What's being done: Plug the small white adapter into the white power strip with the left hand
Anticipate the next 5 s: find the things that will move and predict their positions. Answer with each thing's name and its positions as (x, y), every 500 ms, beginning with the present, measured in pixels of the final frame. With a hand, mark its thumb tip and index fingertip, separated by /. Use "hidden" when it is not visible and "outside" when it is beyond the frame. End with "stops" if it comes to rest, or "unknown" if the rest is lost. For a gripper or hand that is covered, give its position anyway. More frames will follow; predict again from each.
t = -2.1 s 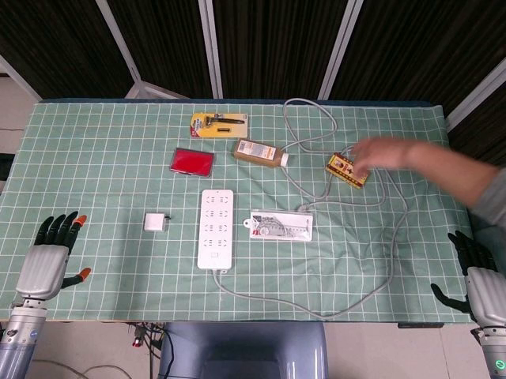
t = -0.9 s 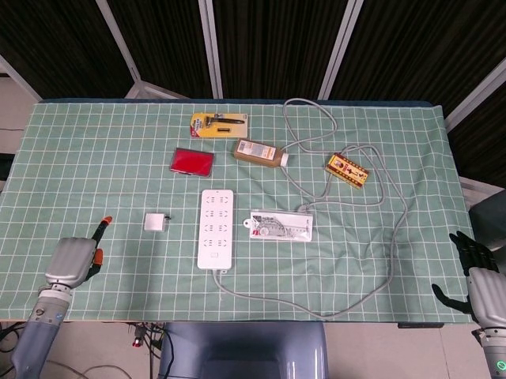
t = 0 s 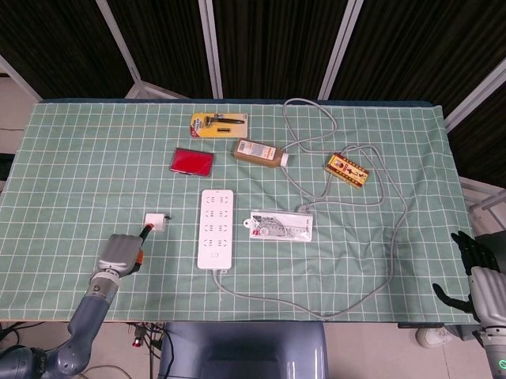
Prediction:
small white adapter: (156, 222) (156, 222) (154, 224) (150, 232) (150, 232) (150, 232) (150, 232) (151, 232) (155, 232) (164, 233) (169, 235)
left robot hand: (141, 252)/(151, 226) (142, 252)/(151, 226) (140, 257)/(150, 231) (133, 264)/(142, 238) (130, 262)/(137, 230) (125, 261)/(129, 221) (120, 265)/(125, 226) (129, 265)/(135, 227) (137, 266)/(144, 227) (148, 268)/(157, 229) (155, 268)/(164, 230)

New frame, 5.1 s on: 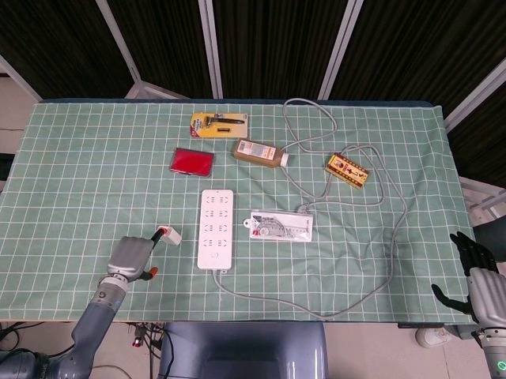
small white adapter: (169, 235) (168, 237) (168, 237) (168, 237) (168, 237) (168, 237) (168, 237) (170, 235) (171, 226) (169, 216) hidden
left robot hand: (156, 268)/(165, 230) (154, 261)/(162, 220) (150, 251)/(157, 214) (150, 247)/(162, 214) (149, 248)/(161, 220) (161, 246)/(172, 223) (168, 247)/(179, 226) (170, 244)/(179, 226) (171, 233)/(179, 218) (177, 217)/(186, 201) (196, 208)/(205, 194)

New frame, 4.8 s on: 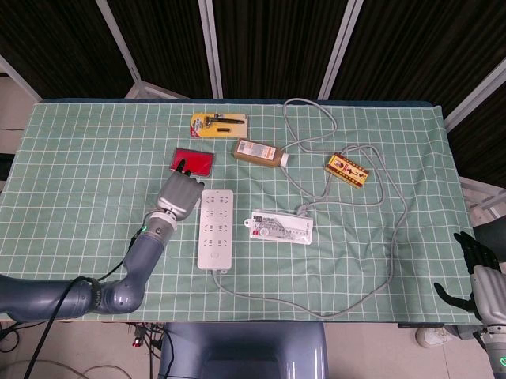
left robot hand: (190, 208)/(199, 193) (206, 209)/(213, 195) (214, 211)/(221, 197) (215, 212)/(222, 198) (217, 213)/(223, 200) (218, 214)/(225, 201) (217, 214)/(224, 201) (218, 216)/(225, 204) (217, 215)/(225, 195) (215, 213)/(225, 179) (237, 207)/(226, 199)

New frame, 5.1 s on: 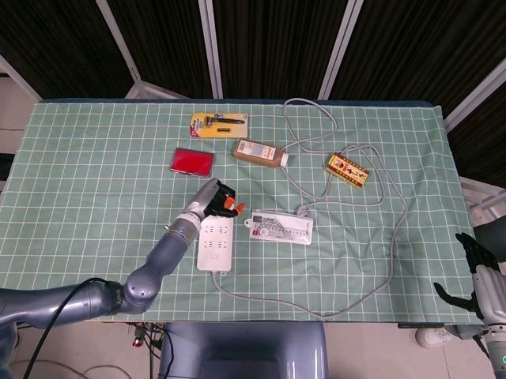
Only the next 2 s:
left robot hand: (242, 205)/(227, 205) (231, 204)/(214, 205) (233, 207)/(217, 207) stops

